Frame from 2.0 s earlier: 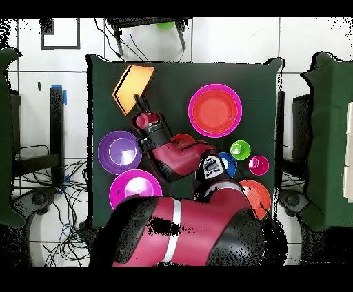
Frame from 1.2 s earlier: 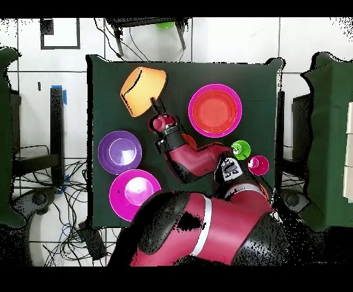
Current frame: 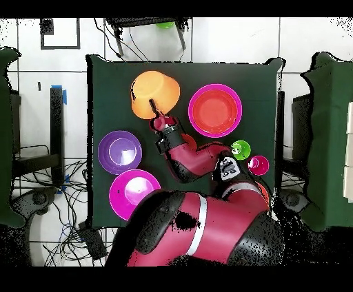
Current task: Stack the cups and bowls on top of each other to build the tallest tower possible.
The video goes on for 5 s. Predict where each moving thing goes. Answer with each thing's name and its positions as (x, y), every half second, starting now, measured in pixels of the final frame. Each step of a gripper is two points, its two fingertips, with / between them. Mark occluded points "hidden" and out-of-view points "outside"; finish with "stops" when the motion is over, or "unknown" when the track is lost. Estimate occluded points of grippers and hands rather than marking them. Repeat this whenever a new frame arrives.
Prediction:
large orange bowl: (155, 95) (158, 92) (165, 87) (168, 86) (168, 85) (163, 85) (155, 83) (149, 82) (142, 81) (134, 83) (155, 84)
gripper: (154, 100)/(160, 101) (156, 95)/(163, 97) (171, 88)/(178, 93) (176, 87)/(180, 92) (178, 87)/(181, 94) (172, 89)/(174, 95) (153, 89)/(155, 96) (149, 88)/(151, 95) (135, 88)/(139, 96) (116, 93)/(122, 101) (133, 95)/(139, 102)

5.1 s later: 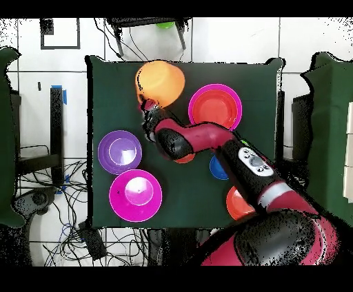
large orange bowl: (161, 84) (176, 87) (179, 87) stops
small red bowl: (182, 149) (181, 152) (180, 155) (181, 164) (183, 163) (183, 163) hidden hidden hidden hidden (183, 163)
gripper: (142, 95)/(147, 103) (179, 113)/(182, 120) (173, 118)/(175, 126) (158, 133)/(161, 141) (144, 144)/(148, 151) (136, 133)/(142, 139) (135, 122)/(143, 127) (142, 117)/(151, 122) (148, 112)/(157, 118) (148, 119)/(157, 125) (153, 120)/(161, 126)

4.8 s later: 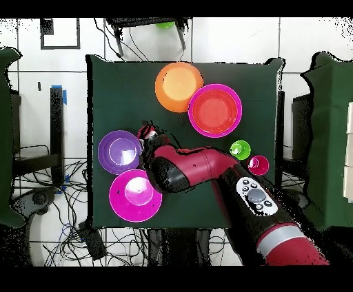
gripper: (148, 121)/(157, 127) (167, 117)/(172, 121) (169, 118)/(169, 118) (165, 119)/(165, 119) (164, 119)/(164, 119) (170, 111)/(170, 111) (174, 108)/(174, 108) (177, 107)/(187, 110) (189, 108)/(200, 112) (187, 113)/(198, 115) (174, 119)/(185, 121)

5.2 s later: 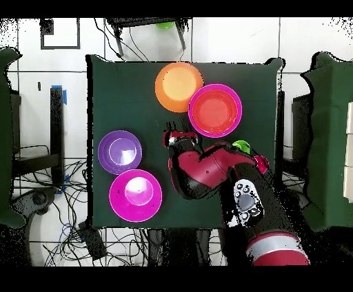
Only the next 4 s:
gripper: (171, 122)/(182, 123) (181, 129)/(192, 129) (195, 131)/(206, 132) (197, 129)/(207, 130) (195, 131)/(205, 132) (196, 134)/(207, 133) (201, 128)/(212, 126) (204, 125)/(215, 122) (206, 124)/(217, 122)

